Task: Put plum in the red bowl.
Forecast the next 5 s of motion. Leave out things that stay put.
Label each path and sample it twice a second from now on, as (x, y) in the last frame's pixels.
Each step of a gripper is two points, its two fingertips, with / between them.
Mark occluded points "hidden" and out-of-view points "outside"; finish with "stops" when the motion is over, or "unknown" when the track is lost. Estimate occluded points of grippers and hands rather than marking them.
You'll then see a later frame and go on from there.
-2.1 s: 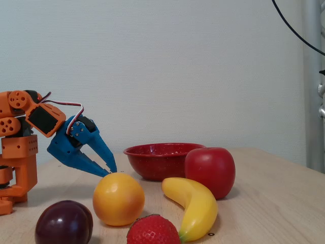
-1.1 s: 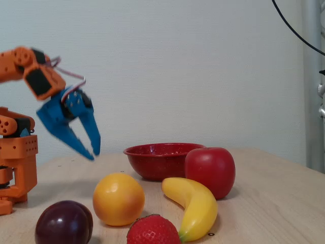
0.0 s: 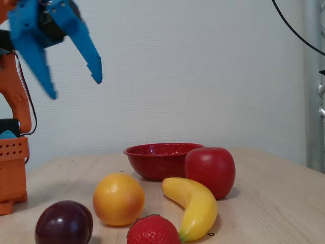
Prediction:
blue robot gripper: (55, 99)/(100, 83) (0, 156)/(97, 111) (0, 199)/(110, 139) (2, 234)/(118, 162) (5, 243)/(122, 176) (10, 243)/(128, 185) (20, 243)/(138, 187) (25, 243)/(141, 192) (25, 243)/(133, 206) (25, 243)/(121, 219) (25, 243)/(110, 232)

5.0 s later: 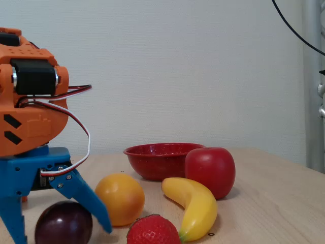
dark purple plum: (63, 228) (57, 227) (51, 202) (103, 96) (148, 31) (136, 62) (132, 117) (150, 147) (158, 160) (158, 160) (172, 159)
blue robot gripper: (25, 243)/(110, 232) (26, 243)/(99, 236) (22, 222)/(88, 213) (82, 119)/(138, 94) (138, 54)/(176, 21) (129, 80)/(157, 58) (126, 134)/(150, 115) (134, 140)/(157, 116) (136, 124)/(151, 105) (117, 119)/(121, 114) (108, 168)/(114, 162)

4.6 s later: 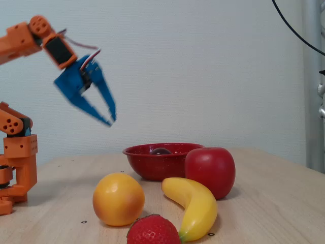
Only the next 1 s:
dark purple plum: (161, 160) (174, 159) (180, 159)
blue robot gripper: (111, 126)/(115, 120) (107, 178)/(113, 173) (120, 170)/(122, 165)

